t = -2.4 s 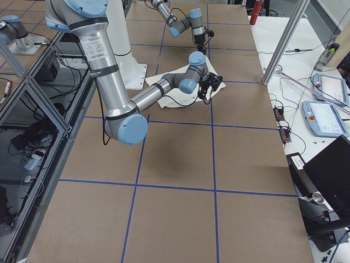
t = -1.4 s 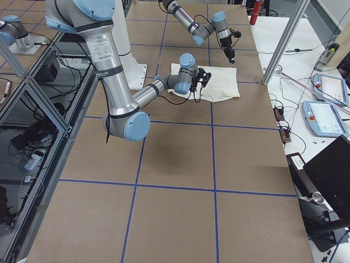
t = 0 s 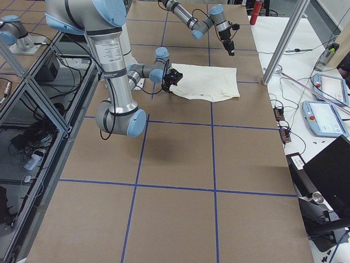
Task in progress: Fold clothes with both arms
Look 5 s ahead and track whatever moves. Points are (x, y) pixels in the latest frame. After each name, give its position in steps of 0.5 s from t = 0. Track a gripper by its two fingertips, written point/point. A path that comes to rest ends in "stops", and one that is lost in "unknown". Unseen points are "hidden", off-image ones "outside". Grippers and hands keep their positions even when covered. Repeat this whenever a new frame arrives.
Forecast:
cream cloth garment: (206, 83) (206, 83) (205, 83) (204, 83) (203, 84) (203, 84) (203, 84) (202, 84) (191, 82) (188, 82) (192, 84)
robot's left gripper: (231, 56)/(233, 56) (231, 55)/(233, 56) (230, 55)/(232, 55) (219, 55)/(222, 55) (184, 60)/(187, 61) (170, 66)/(172, 68) (167, 67)/(170, 69) (168, 68)/(168, 68) (162, 56)/(162, 56) (162, 50)/(162, 50) (189, 53)/(189, 53)
robot's right gripper: (176, 86)/(169, 93) (176, 88)/(170, 93) (174, 90)/(173, 90) (173, 87)/(172, 88) (172, 89)/(171, 89) (172, 88)/(171, 89) (172, 88)/(171, 89) (172, 87)/(171, 88) (162, 78)/(162, 78) (162, 69)/(161, 69) (190, 74)/(190, 75)

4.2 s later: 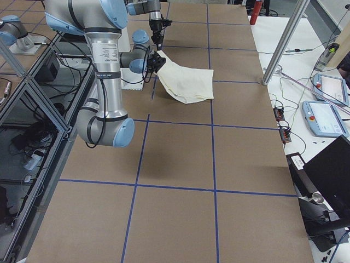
cream cloth garment: (185, 81) (190, 83) (194, 85) (198, 86) (202, 85) stops
robot's left gripper: (159, 51)/(159, 51) (174, 52)/(174, 52) (198, 55)/(198, 55) (211, 63)/(211, 63) (223, 64)/(223, 64) (227, 53)/(232, 53) (227, 33)/(228, 35) (229, 3)/(227, 8) outside outside outside
robot's right gripper: (157, 72)/(157, 72) (173, 71)/(173, 71) (199, 76)/(198, 77) (209, 79)/(208, 80) (222, 88)/(219, 92) (233, 89)/(225, 100) (238, 105)/(233, 118) (241, 130)/(241, 148) (230, 137)/(231, 154) (227, 137)/(228, 154) (219, 137)/(221, 153)

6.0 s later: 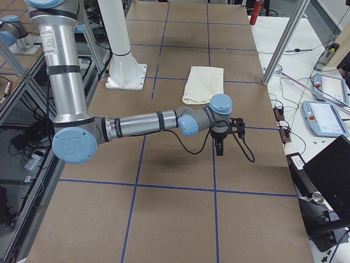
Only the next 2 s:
robot's right gripper: (217, 138)/(219, 154) (219, 136)/(221, 152) (225, 132)/(227, 148) (228, 130)/(230, 146) (227, 135)/(229, 150)

